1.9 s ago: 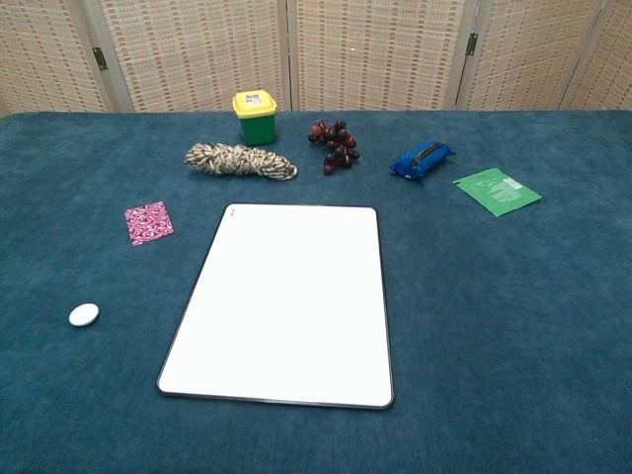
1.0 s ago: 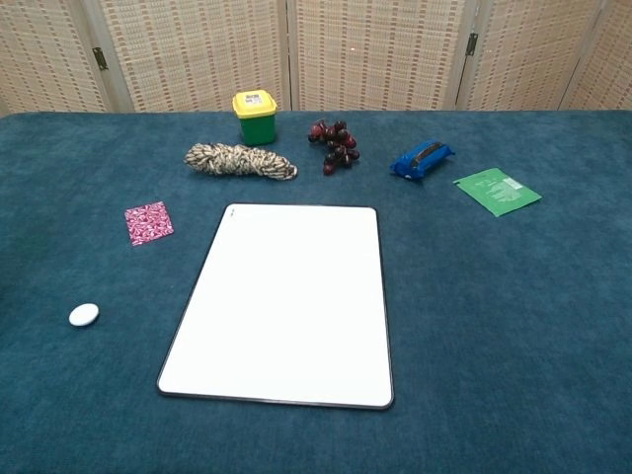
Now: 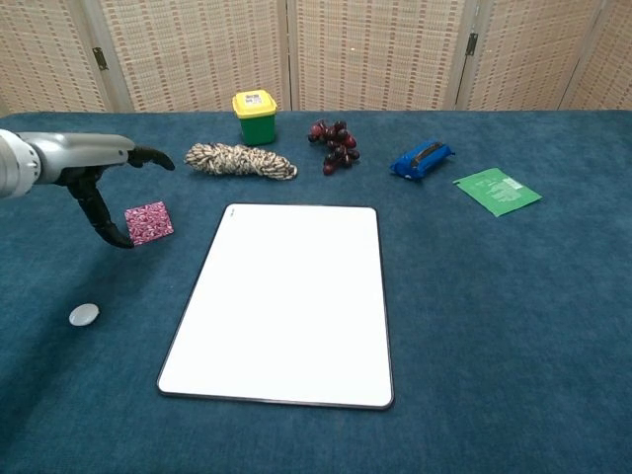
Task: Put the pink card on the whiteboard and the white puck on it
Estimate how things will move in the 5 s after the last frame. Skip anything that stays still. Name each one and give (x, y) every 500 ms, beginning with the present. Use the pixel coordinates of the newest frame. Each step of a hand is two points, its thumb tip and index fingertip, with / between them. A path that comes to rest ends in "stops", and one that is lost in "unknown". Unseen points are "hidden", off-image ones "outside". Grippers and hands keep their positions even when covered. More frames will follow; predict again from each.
pink patterned card: (149, 223) (149, 223) (149, 223) (149, 223) (149, 223) (149, 223) (152, 218) (192, 209) (246, 224) (270, 254) (272, 265)
five-fingered robot hand: (131, 245)/(172, 168) (147, 242)/(169, 189) (143, 246)/(159, 196) (142, 245)/(156, 197) (145, 248)/(157, 201) (145, 247)/(156, 203) (148, 240)/(159, 201) (186, 233)/(205, 192) (233, 252)/(266, 205) (243, 261)/(288, 202) (194, 258)/(236, 209)

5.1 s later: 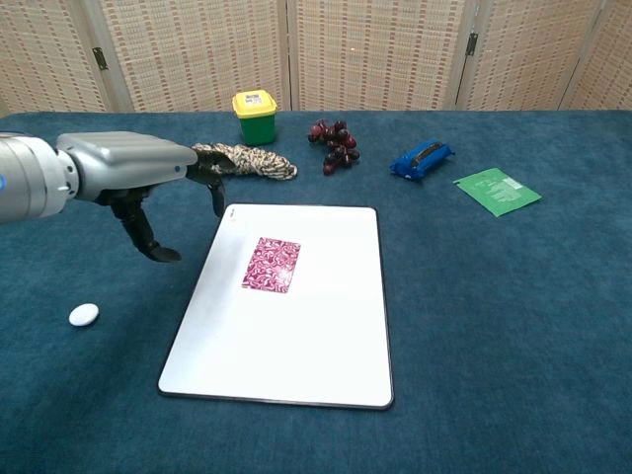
white round puck: (84, 315) (84, 315) (84, 315) (84, 315) (86, 316) (89, 315) (124, 291) (225, 239) (279, 242) (285, 249) (277, 256)
five-fingered robot hand: (179, 258)/(219, 214) (126, 280)/(169, 238) (67, 321)/(106, 284) (75, 323)/(104, 296) (72, 326)/(96, 302) (76, 326)/(100, 304) (113, 301)/(135, 279) (215, 247)/(237, 228) (270, 250)/(289, 232) (275, 258)/(293, 240) (266, 260)/(289, 237)

